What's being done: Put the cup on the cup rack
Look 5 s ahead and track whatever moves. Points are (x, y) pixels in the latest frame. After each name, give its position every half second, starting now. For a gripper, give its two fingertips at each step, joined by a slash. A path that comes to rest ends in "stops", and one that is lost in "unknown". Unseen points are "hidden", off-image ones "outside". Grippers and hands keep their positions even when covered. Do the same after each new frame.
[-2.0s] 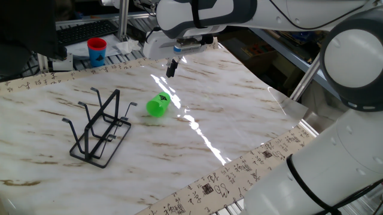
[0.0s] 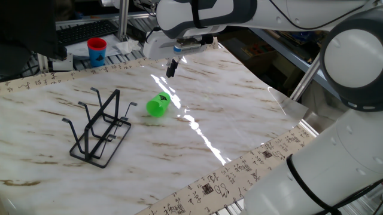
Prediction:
gripper: (170, 76)/(170, 76) (170, 76)/(170, 76) (170, 76)/(170, 76) (170, 76)/(170, 76) (170, 76)/(170, 76) (170, 76)/(170, 76) (169, 73)/(169, 73) (168, 65)/(168, 65) (168, 60)/(168, 60) stops

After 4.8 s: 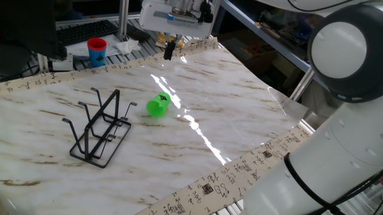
gripper: (167, 59)/(167, 59) (167, 59)/(167, 59) (167, 59)/(167, 59) (167, 59)/(167, 59) (165, 56)/(165, 56) (166, 58)/(166, 58) (166, 63)/(166, 63) (164, 70)/(164, 70) (163, 76)/(163, 76) (164, 83)/(164, 83) (164, 85)/(164, 85)

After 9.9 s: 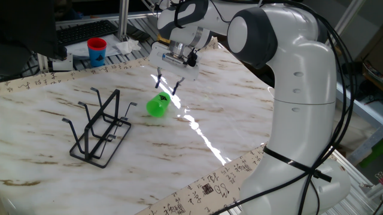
gripper: (164, 92)/(164, 92) (165, 92)/(164, 92) (174, 97)/(155, 89) (173, 99)/(155, 91) (173, 100)/(155, 92) (173, 101)/(154, 93) (173, 102)/(154, 94) stops

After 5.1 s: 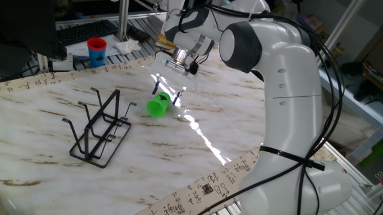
green plastic cup: (159, 105) (159, 105) (159, 105) (159, 105) (159, 103) (159, 98) (161, 90) (162, 86) (163, 85) stops
gripper: (172, 105)/(154, 96) (172, 105)/(154, 96) (172, 105)/(154, 96) (172, 105)/(154, 96) (168, 102)/(158, 97) (170, 94)/(159, 89) (172, 86)/(160, 81) (174, 81)/(162, 76) (174, 81)/(161, 75) (174, 78)/(161, 72) (175, 76)/(161, 71)

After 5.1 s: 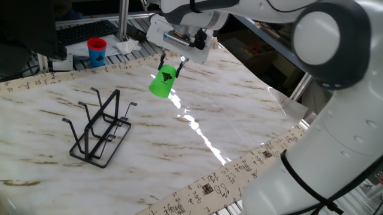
green plastic cup: (162, 82) (163, 81) (163, 81) (163, 81) (163, 81) (165, 81) (168, 78) (162, 79) (156, 81) (150, 85) (144, 94)
gripper: (175, 76)/(161, 70) (175, 76)/(162, 70) (175, 76)/(162, 70) (175, 76)/(162, 70) (175, 75)/(161, 70) (176, 75)/(162, 71) (180, 72)/(166, 67) (176, 73)/(161, 67) (168, 75)/(153, 69) (164, 79)/(149, 72) (160, 87)/(145, 80)

